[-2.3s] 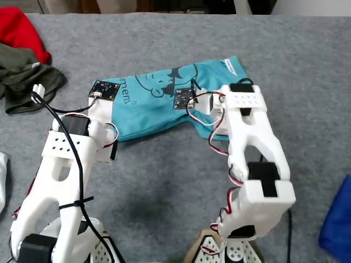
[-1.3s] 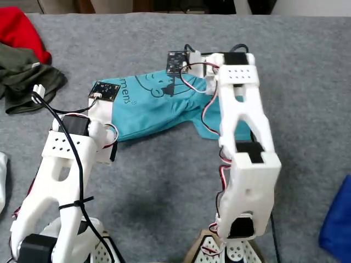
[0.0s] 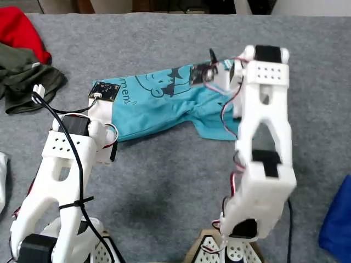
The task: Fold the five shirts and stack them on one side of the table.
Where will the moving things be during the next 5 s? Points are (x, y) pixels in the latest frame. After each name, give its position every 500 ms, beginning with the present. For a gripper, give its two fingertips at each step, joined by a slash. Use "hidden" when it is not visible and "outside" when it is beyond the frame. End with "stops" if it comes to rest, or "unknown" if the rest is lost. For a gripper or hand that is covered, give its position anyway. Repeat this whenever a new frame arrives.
left gripper: (109, 134)/(113, 134) (109, 134)/(113, 134) (109, 134)/(113, 134) (109, 135)/(113, 135) (109, 135)/(113, 135) (109, 135)/(113, 135) (109, 135)/(113, 135) (109, 135)/(113, 135) (110, 132)/(115, 132) (114, 127)/(118, 127) (116, 123)/(121, 123)
right gripper: (239, 117)/(238, 106) (235, 146)/(235, 134) (232, 136)/(232, 130) (234, 128)/(234, 124) (236, 115)/(236, 111) (237, 94)/(237, 89) (235, 85)/(235, 81) (244, 80)/(244, 71) (255, 99)/(256, 88) (248, 135)/(249, 123) (233, 147)/(233, 137)

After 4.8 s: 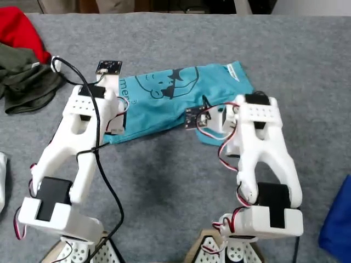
left gripper: (116, 123)/(121, 123) (116, 122)/(121, 122) (116, 123)/(121, 123) (116, 124)/(120, 124) (116, 124)/(120, 124) (115, 125)/(120, 125) (115, 126)/(119, 126) (114, 126)/(119, 126) (111, 123)/(116, 123) (112, 136)/(117, 137) (110, 135)/(116, 136)
right gripper: (235, 146)/(235, 134) (231, 149)/(231, 143) (230, 144)/(230, 140) (231, 129)/(231, 125) (231, 114)/(231, 109) (232, 99)/(232, 94) (231, 93)/(232, 87) (231, 88)/(232, 81) (229, 104)/(231, 98) (214, 107)/(216, 102) (212, 105)/(214, 100)

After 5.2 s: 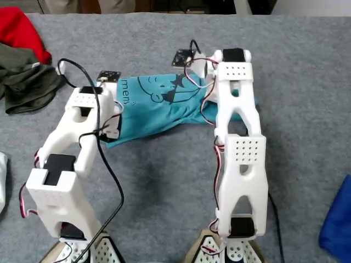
teal printed shirt: (175, 104) (175, 104) (174, 104) (174, 104) (174, 104) (173, 104) (173, 104) (170, 104) (159, 99) (179, 97) (193, 95)
left gripper: (109, 134)/(115, 135) (96, 120)/(101, 120) (87, 109)/(92, 108) (104, 115)/(110, 116) (103, 112)/(107, 112) (101, 111)/(105, 111) (102, 110)/(106, 110) (99, 110)/(103, 110) (93, 87)/(97, 87) (154, 85)/(158, 86) (199, 89)/(203, 90)
right gripper: (211, 104)/(213, 99) (219, 101)/(221, 96) (230, 96)/(233, 91) (258, 86)/(260, 81) (260, 87)/(263, 82) (262, 87)/(264, 83) (262, 87)/(264, 83) (262, 87)/(264, 83) (268, 85)/(271, 81) (293, 82)/(296, 78) (308, 81)/(311, 77)

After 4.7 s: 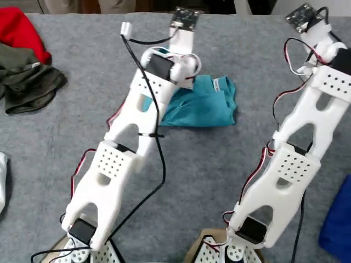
teal printed shirt: (188, 96) (197, 94) (200, 96) (200, 97) (200, 97) (200, 98) (200, 98) (200, 99) (200, 100) stops
left gripper: (183, 84)/(186, 85) (213, 94)/(217, 95) (224, 100)/(228, 102) (228, 102)/(235, 104) (203, 95)/(212, 95) (178, 88)/(190, 86) (161, 81)/(173, 78) (154, 77)/(164, 72) (147, 72)/(155, 67) stops
right gripper: (304, 80)/(308, 76) (311, 82)/(314, 78) (311, 82)/(314, 78) (313, 82)/(316, 78) (272, 81)/(276, 77) (232, 81)/(236, 76) (207, 83)/(212, 78) (207, 89)/(212, 85) (206, 96)/(211, 91) (207, 100)/(211, 95) (207, 103)/(212, 99)

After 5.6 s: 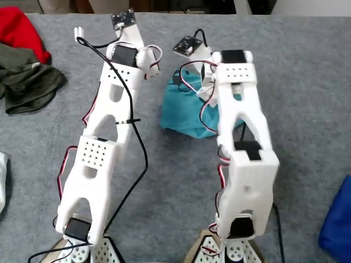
teal printed shirt: (201, 104) (202, 105) (203, 107) (204, 110) (204, 110) (205, 111) (205, 111) (205, 111) (205, 111) (205, 111) (198, 105)
left gripper: (148, 77)/(156, 71) (145, 77)/(153, 72) (143, 77)/(151, 73) (143, 77)/(151, 73) (143, 78)/(151, 74) (143, 80)/(151, 77) (143, 81)/(151, 77) (150, 81)/(158, 78) (182, 83)/(190, 81) (188, 89)/(194, 88) (170, 89)/(175, 88)
right gripper: (208, 107)/(212, 103) (217, 111)/(222, 106) (223, 108)/(228, 104) (222, 106)/(227, 102) (224, 111)/(229, 107) (225, 110)/(230, 106) (223, 116)/(228, 112) (240, 119)/(245, 115) (255, 106)/(260, 102) (246, 104)/(251, 100) (243, 99)/(248, 95)

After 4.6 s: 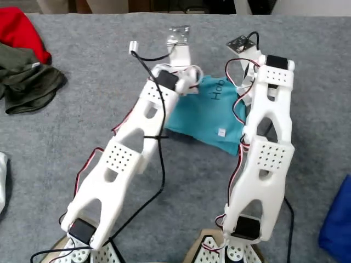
teal printed shirt: (205, 111) (196, 104) (190, 101) (189, 103) (188, 105) (192, 102) (194, 102) (194, 102) (194, 102) (195, 100) (197, 94)
left gripper: (188, 90)/(193, 89) (166, 89)/(171, 88) (155, 93)/(160, 92) (162, 106)/(167, 106) (168, 115)/(173, 115) (169, 105)/(175, 105) (163, 98)/(170, 98) (146, 74)/(156, 72) (132, 75)/(142, 74) (122, 77)/(132, 76) (117, 79)/(127, 79)
right gripper: (243, 104)/(248, 100) (243, 98)/(248, 93) (238, 94)/(243, 89) (224, 94)/(229, 89) (215, 94)/(219, 90) (219, 94)/(224, 90) (227, 91)/(232, 86) (233, 99)/(238, 95) (226, 104)/(237, 103) (224, 102)/(236, 104) (228, 93)/(236, 94)

